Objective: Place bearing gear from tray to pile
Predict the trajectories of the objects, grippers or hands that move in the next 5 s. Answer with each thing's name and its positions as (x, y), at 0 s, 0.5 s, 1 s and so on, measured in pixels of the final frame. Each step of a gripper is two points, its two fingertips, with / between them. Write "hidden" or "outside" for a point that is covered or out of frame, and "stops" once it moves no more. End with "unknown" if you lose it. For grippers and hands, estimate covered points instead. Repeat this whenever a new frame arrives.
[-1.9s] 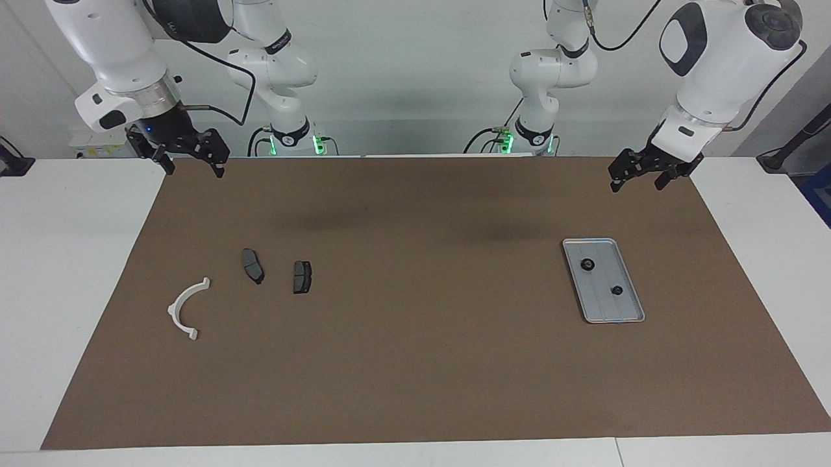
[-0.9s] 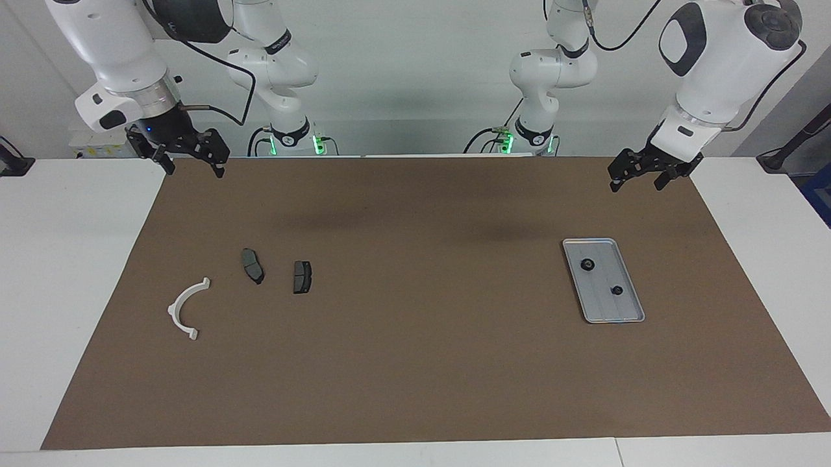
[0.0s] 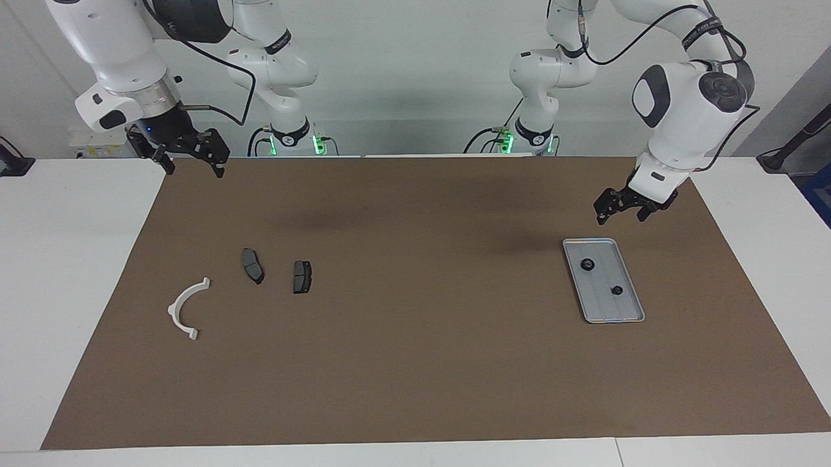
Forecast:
larger black bearing gear: (587, 265) (587, 265) (587, 265) (587, 265) (587, 265) (587, 265) (587, 265) (587, 265) (588, 262) (544, 264) (485, 266)
robot's left gripper: (603, 222)/(640, 219) (595, 242)/(626, 236) (593, 253)/(619, 248) (585, 263)/(610, 257) (580, 268)/(603, 263) (577, 271)/(599, 266) (580, 271)/(597, 267) (583, 270)/(594, 268) (590, 268)/(602, 266) (538, 269)/(549, 264) (477, 269)/(488, 263)

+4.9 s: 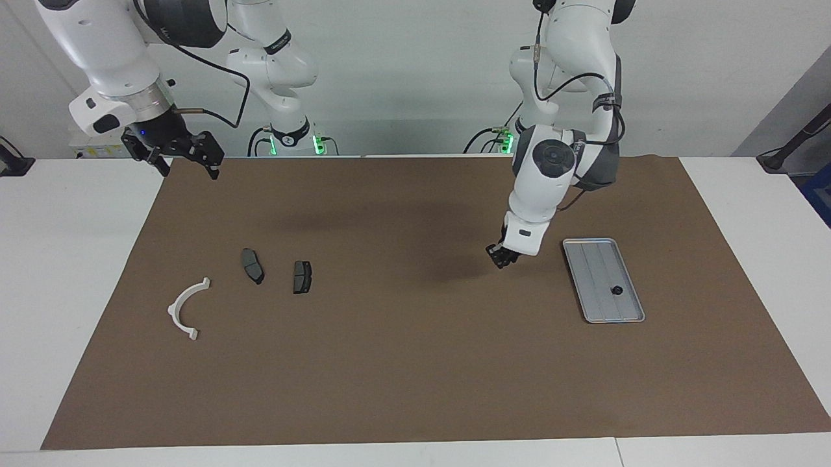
larger black bearing gear: (500, 263) (438, 275) (422, 277) stops
robot's left gripper: (490, 267)/(501, 262) (440, 281)/(451, 274) (422, 284)/(433, 278) (421, 285)/(431, 278) (416, 285)/(430, 276) (430, 288)/(452, 271) (503, 282)/(527, 268) (589, 285)/(617, 278) (600, 291)/(628, 284) (617, 290)/(640, 284) (616, 292)/(636, 287)
robot's right gripper: (168, 173)/(213, 176) (166, 175)/(212, 178) (164, 176)/(209, 178) (165, 178)/(210, 181) (164, 180)/(209, 182) (163, 180)/(209, 182) (167, 204)/(212, 205) (220, 253)/(266, 253) (316, 251)/(361, 254) (398, 228)/(439, 231) (408, 240)/(446, 240)

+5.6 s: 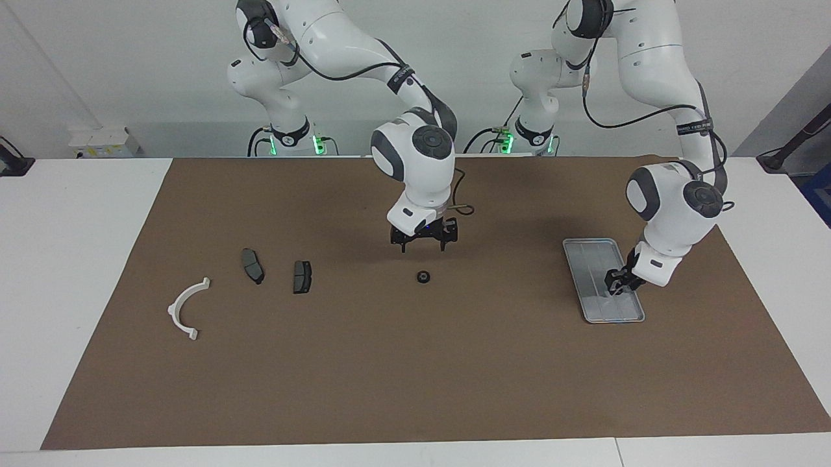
larger black bearing gear: (423, 276) (423, 276) (423, 276) (423, 276) (423, 276) (423, 276) (423, 276) (423, 276) (423, 276) (422, 277) (380, 290)
smaller black bearing gear: (617, 289) (617, 289) (617, 289) (616, 289) (615, 289) (614, 289) (604, 284) (555, 282) (523, 274) (509, 270) (480, 266)
robot's left gripper: (612, 293)/(632, 289) (613, 295)/(629, 291) (612, 296)/(629, 292) (611, 295)/(628, 292) (611, 295)/(627, 292) (613, 294)/(621, 292) (603, 288)/(611, 286) (553, 286)/(560, 283) (526, 278)/(533, 274) (509, 275)/(516, 270) (485, 273)/(492, 269)
robot's right gripper: (403, 252)/(439, 251) (392, 267)/(427, 265) (398, 267)/(434, 265) (404, 275)/(439, 272) (409, 273)/(444, 270) (412, 275)/(446, 272) (415, 276)/(443, 274) (412, 279)/(440, 276) (418, 280)/(433, 278) (419, 280)/(431, 279) (375, 292)/(389, 291)

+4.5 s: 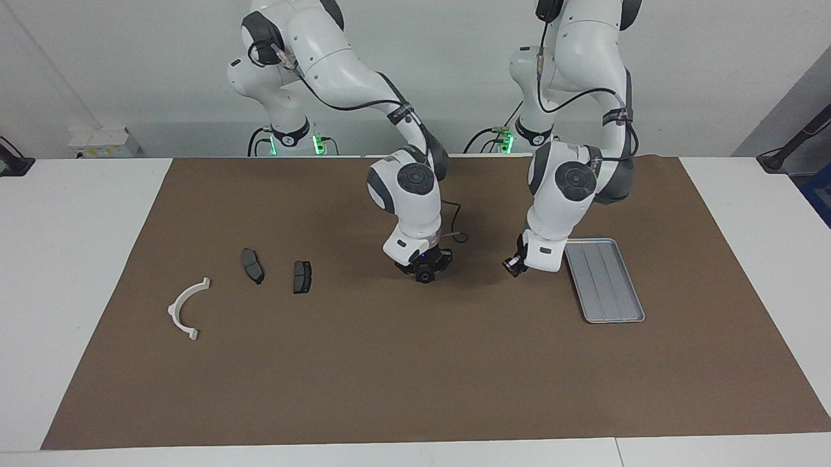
larger black bearing gear: (423, 276) (381, 290) (257, 315) (241, 316) stops
smaller black bearing gear: (510, 270) (481, 266) (426, 270) (417, 272) stops
robot's left gripper: (510, 275)/(517, 270) (486, 273)/(493, 269) (433, 276)/(440, 272) (414, 276)/(421, 272) (415, 278)/(423, 274) (415, 279)/(423, 274) (414, 283)/(439, 269) (435, 284)/(462, 265) (493, 255)/(521, 235) (557, 213)/(589, 197) (593, 190)/(624, 177)
robot's right gripper: (419, 280)/(432, 279) (378, 291)/(392, 290) (250, 318)/(266, 314) (222, 318)/(238, 314) (230, 319)/(245, 315) (229, 318)/(244, 314) (229, 318)/(245, 313) (224, 314)/(260, 307) (319, 274)/(356, 273) (384, 251)/(417, 254) (398, 266)/(428, 269)

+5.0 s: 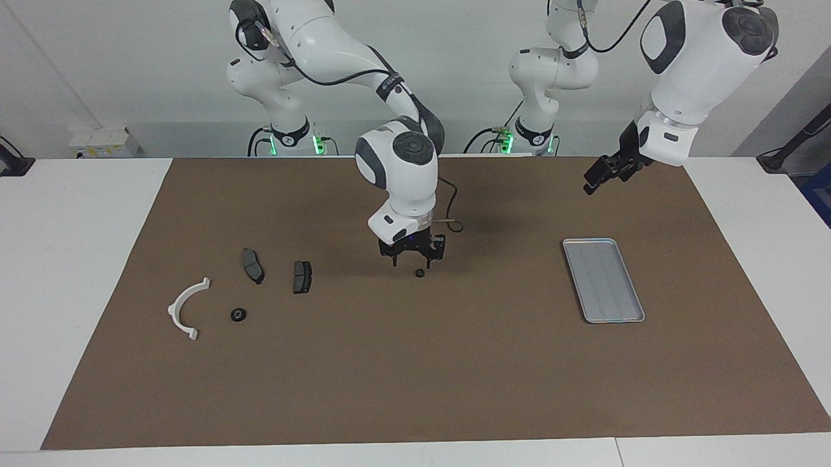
smaller black bearing gear: (419, 272) (419, 272) (419, 272) (419, 272) (419, 272) (419, 272) (419, 272) (395, 282) (302, 305) (280, 311) (267, 315)
robot's left gripper: (590, 191)/(622, 178) (602, 185)/(634, 174) (606, 184)/(639, 175) (600, 184)/(634, 175) (594, 183)/(630, 176) (598, 183)/(636, 175) stops
robot's right gripper: (397, 265)/(427, 267) (406, 272)/(439, 274) (405, 273)/(436, 274) (406, 275)/(435, 275) (407, 275)/(436, 275) (410, 275)/(432, 275) (415, 277)/(425, 277) (395, 284)/(404, 284) (300, 307)/(310, 305) (268, 316)/(278, 313) (262, 319)/(272, 316)

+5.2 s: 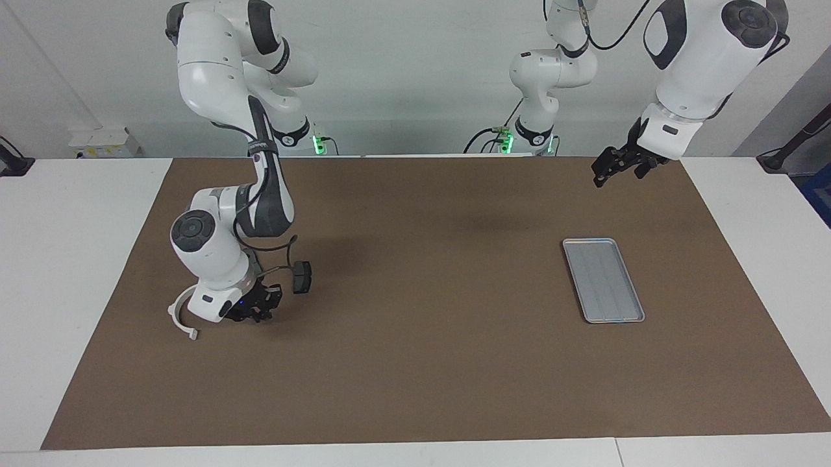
robot's right gripper: (259, 320)/(268, 316) (264, 317)/(273, 314) (262, 315)/(287, 306) (258, 300)/(295, 291) (221, 238)/(267, 230) (193, 194)/(241, 189) (183, 184)/(232, 180) stops

